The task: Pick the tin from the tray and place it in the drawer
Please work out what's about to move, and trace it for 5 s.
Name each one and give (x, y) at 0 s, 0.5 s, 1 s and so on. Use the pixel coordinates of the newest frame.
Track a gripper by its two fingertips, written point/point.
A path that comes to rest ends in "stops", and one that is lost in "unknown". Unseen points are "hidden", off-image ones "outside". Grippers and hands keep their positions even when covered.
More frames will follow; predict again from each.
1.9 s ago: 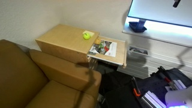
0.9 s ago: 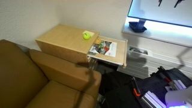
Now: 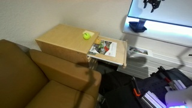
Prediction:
gripper: (152, 12)/(145, 8) (147, 17)/(142, 13) (146, 19)/(142, 15) (156, 22)/(151, 18) (148, 19)/(142, 16) (144, 19)/(139, 15) (147, 22)/(142, 18) (146, 24)/(142, 20) (145, 25)/(140, 21) stops

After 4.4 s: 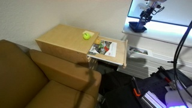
blue tin: (141, 24) (141, 24) (149, 14) (157, 5) (170, 4) (175, 9) (164, 22) (149, 29) (135, 32) (121, 36) (116, 40)
gripper: (144, 25)/(140, 21) (144, 25)/(140, 22) (145, 19)/(142, 15) (163, 2)/outside (180, 1)/(168, 0) (184, 8)/(172, 6) (172, 19)/(160, 19) (154, 31)/(142, 31) (149, 35)/(138, 35) (126, 34)/(116, 33) (121, 33)/(112, 32)

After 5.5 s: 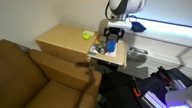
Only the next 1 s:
gripper: (116, 42)/(107, 41) (115, 45)/(107, 43) (118, 45)/(110, 43)

